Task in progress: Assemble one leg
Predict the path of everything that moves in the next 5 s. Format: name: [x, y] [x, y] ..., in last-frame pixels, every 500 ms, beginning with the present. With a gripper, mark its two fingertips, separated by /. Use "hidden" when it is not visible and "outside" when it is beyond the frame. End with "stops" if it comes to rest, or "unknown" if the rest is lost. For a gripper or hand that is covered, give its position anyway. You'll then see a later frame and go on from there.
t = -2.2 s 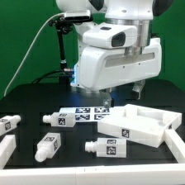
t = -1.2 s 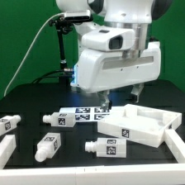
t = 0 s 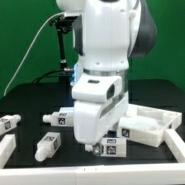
white table leg: [108, 147] [97, 135] [86, 123] [86, 112] [91, 102] [94, 101] [94, 107] [91, 114] stops
gripper: [99, 150]/[111, 137] [103, 154]/[110, 145] [97, 139]/[102, 134] [78, 122]/[84, 118] [83, 103]/[91, 100] [88, 100]/[96, 98] [88, 110]/[96, 108] [85, 114]/[93, 112] [83, 106]/[103, 100] [97, 118]/[117, 110] [101, 122]/[120, 114]

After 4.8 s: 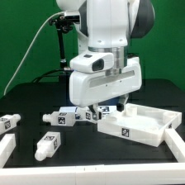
white square tabletop: [140, 124] [140, 124] [140, 124] [142, 113] [143, 102] [145, 90] [139, 96] [131, 111] [123, 127] [133, 145] [138, 150]
gripper: [97, 118]/[117, 110] [117, 135]/[133, 127] [120, 139]/[132, 132] [125, 136]/[126, 135] [121, 104]/[123, 103] [113, 96]/[115, 96] [109, 99]/[111, 99] [77, 119]/[79, 118] [82, 125]/[84, 125] [93, 146]/[95, 146] [96, 153]/[99, 153]

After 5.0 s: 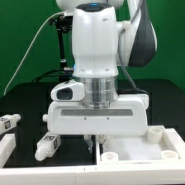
white table leg: hidden [91, 115] [91, 115] [91, 115] [91, 115] [91, 115] [91, 115] [91, 115] hidden hidden [109, 92]
gripper: [96, 153]/[99, 153] [84, 147]/[105, 147] [93, 117]/[122, 116] [94, 115]/[119, 112] [96, 111]/[116, 106] [93, 107]/[112, 104] [92, 107]/[112, 103] [83, 109]/[103, 106] [85, 116]/[103, 114] [91, 114]/[99, 113] [103, 93]/[114, 93]

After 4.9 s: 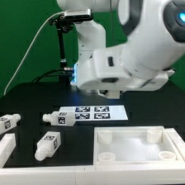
white table leg: [109, 91] [106, 95] [136, 88] [136, 97] [141, 106] [153, 116] [164, 125] [167, 129] [169, 132] [171, 136] [171, 136]
gripper: [106, 93]/[117, 93] [102, 98]/[113, 97] [129, 89]/[143, 87] [129, 92]/[144, 90] [133, 97]/[148, 96] [139, 102]/[154, 101] [157, 117]/[172, 116] [160, 124]/[175, 123] [160, 125]/[176, 123] [163, 130]/[179, 129] [164, 130]/[180, 129]

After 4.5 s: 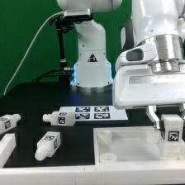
gripper: [163, 130]/[179, 129] [164, 130]/[180, 129] [155, 130]/outside [156, 134]/outside [159, 130]/[183, 129] [164, 129]/[180, 130] [164, 130]/[178, 134] [166, 129]/[174, 134] [164, 127]/outside [158, 129]/outside [165, 131]/outside

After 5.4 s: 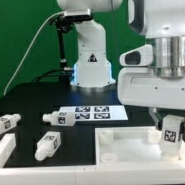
gripper: [165, 130]/[181, 132] [165, 131]/[173, 135] [167, 130]/[172, 136] [159, 129]/outside [154, 132]/outside [164, 132]/[179, 133] [172, 131]/[178, 136] [168, 130]/[181, 137] [157, 130]/outside [157, 132]/outside [164, 132]/[179, 135]

